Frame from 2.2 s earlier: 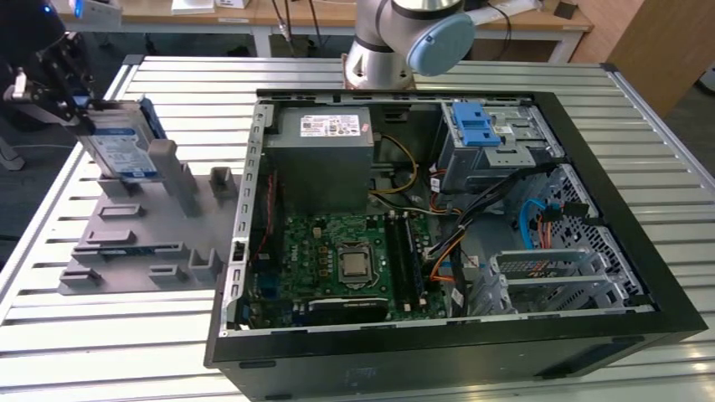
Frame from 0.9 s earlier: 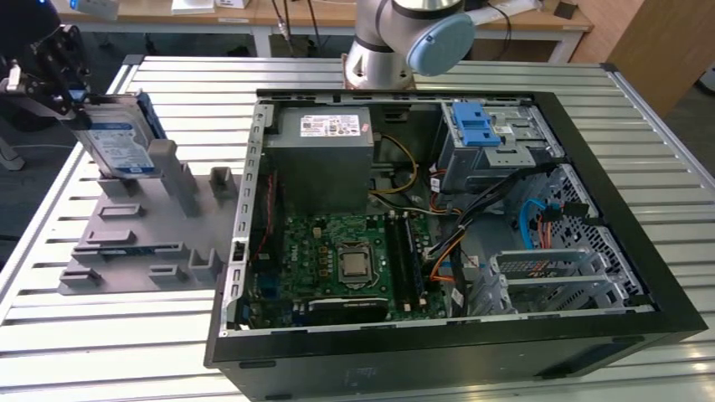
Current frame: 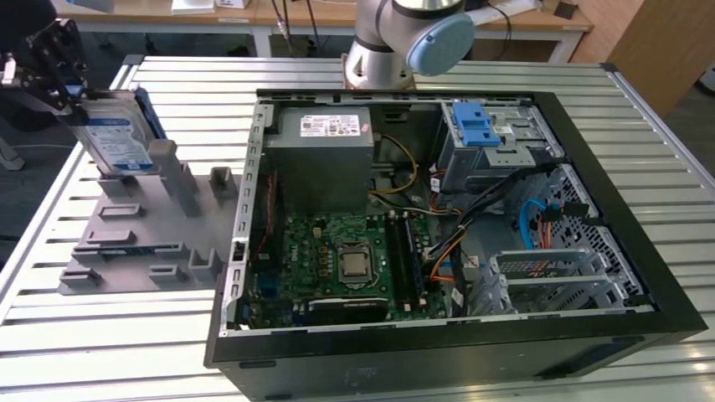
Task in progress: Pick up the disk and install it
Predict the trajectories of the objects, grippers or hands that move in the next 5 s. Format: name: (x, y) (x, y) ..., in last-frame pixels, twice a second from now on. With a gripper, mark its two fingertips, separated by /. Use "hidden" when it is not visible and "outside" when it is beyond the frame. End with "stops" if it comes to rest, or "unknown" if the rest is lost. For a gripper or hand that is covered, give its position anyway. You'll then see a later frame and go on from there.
hard disk in blue caddy: (122, 135) (120, 133) (119, 131) (118, 128) (116, 126) (115, 123) (114, 121) (113, 119) (112, 117) stops
gripper: (89, 114)/(81, 128) (88, 111)/(80, 125) (86, 109)/(78, 123) (85, 106)/(77, 120) (83, 104)/(75, 118) (82, 102)/(74, 115) (81, 99)/(73, 113) (80, 97)/(71, 111) (78, 94)/(70, 108) (77, 91)/(68, 105) (75, 89)/(66, 102)

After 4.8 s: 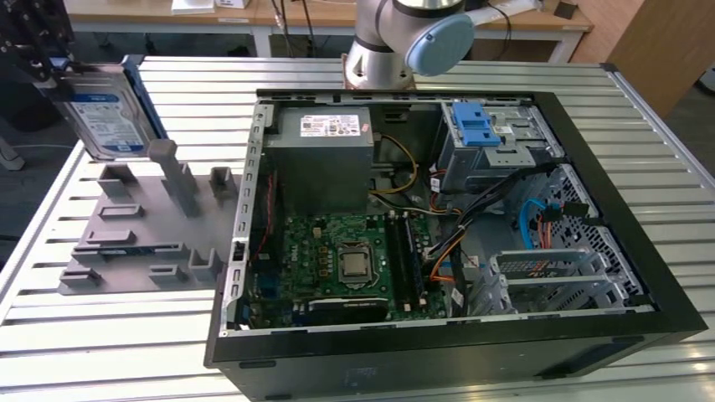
hard disk in blue caddy: (111, 113) (110, 110) (108, 108) (107, 105) (106, 103) (104, 101) (103, 99) (102, 96) (101, 94) (99, 92) (98, 89)
gripper: (76, 90)/(67, 103) (74, 87)/(65, 101) (72, 84)/(63, 98) (71, 82)/(62, 95) (69, 79)/(60, 92) (67, 76)/(58, 89) (65, 73)/(56, 86) (63, 71)/(54, 84) (62, 68)/(52, 81) (60, 65)/(50, 78) (58, 62)/(48, 75)

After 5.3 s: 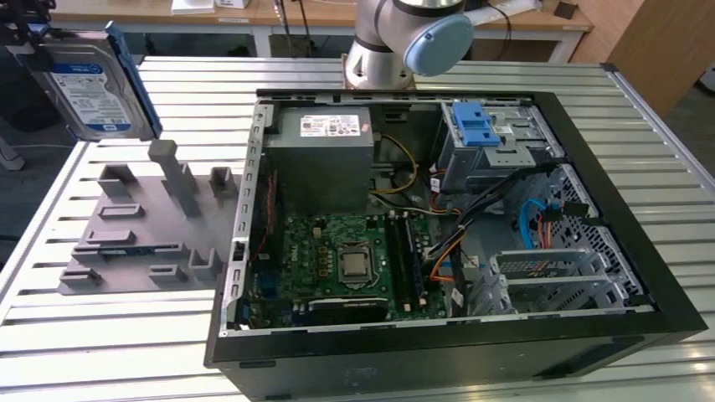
hard disk in blue caddy: (97, 87) (96, 85) (94, 82) (93, 80) (91, 76) (89, 73) (87, 68) (83, 64) (80, 58) (78, 52) (74, 47)
gripper: (57, 61)/(47, 74) (56, 59)/(45, 72) (54, 56)/(43, 69) (52, 53)/(41, 65) (50, 50)/(39, 62) (47, 45)/(36, 58) (44, 40)/(32, 53) (40, 34)/(28, 47) (37, 29)/(24, 41) (33, 23)/(21, 35) (29, 17)/(16, 29)

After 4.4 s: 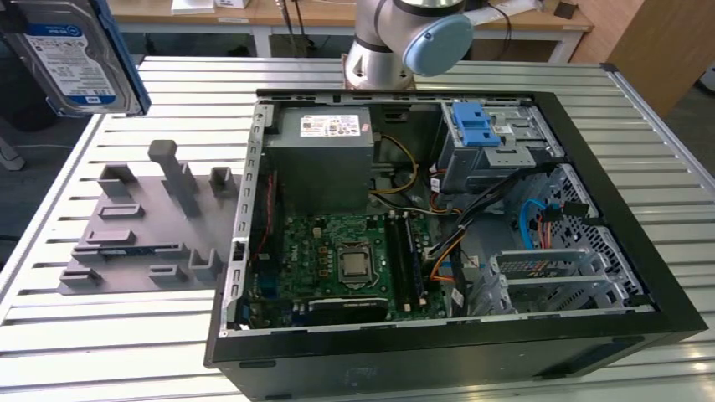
hard disk in blue caddy: (78, 54) (75, 48) (72, 42) (68, 35) (64, 28) (61, 24) (61, 24) (62, 25) (63, 28) stops
gripper: (34, 24)/(21, 36) (30, 18)/(17, 30) (26, 11)/(12, 23) (20, 2)/(6, 14) outside outside outside outside outside outside outside

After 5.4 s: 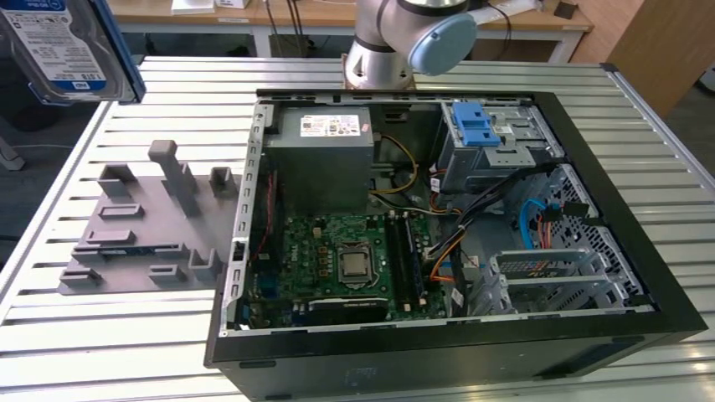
hard disk in blue caddy: (68, 35) (72, 36) (77, 38) (82, 39) (87, 40) (93, 42) (98, 43) (103, 44) (108, 46) (114, 47) (119, 49)
gripper: outside outside/(2, 12) (22, 0)/(7, 13) (27, 1)/(13, 14) (34, 2)/(19, 15) (40, 3)/(26, 16) (46, 4)/(32, 17) (51, 4)/(37, 17) (57, 5)/(43, 18) (62, 6)/(49, 19) (67, 7)/(54, 21)

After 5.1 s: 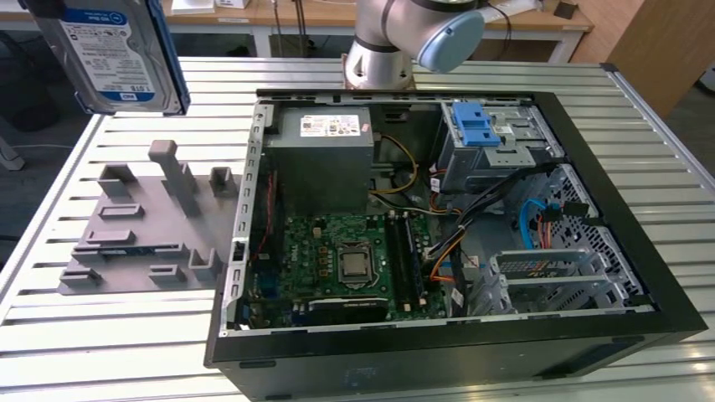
hard disk in blue caddy: (120, 49) (125, 51) (130, 52) (135, 53) (141, 55) (146, 56) (152, 57) (158, 58) (164, 60) (170, 63) (177, 66)
gripper: (68, 7)/(55, 21) (73, 9)/(60, 22) (78, 10)/(66, 23) (85, 11)/(73, 25) (91, 11)/(80, 26) (97, 12)/(86, 27) (103, 13)/(93, 28) (110, 14)/(99, 29) (116, 15)/(106, 30) (124, 16)/(114, 31) (129, 20)/(119, 35)

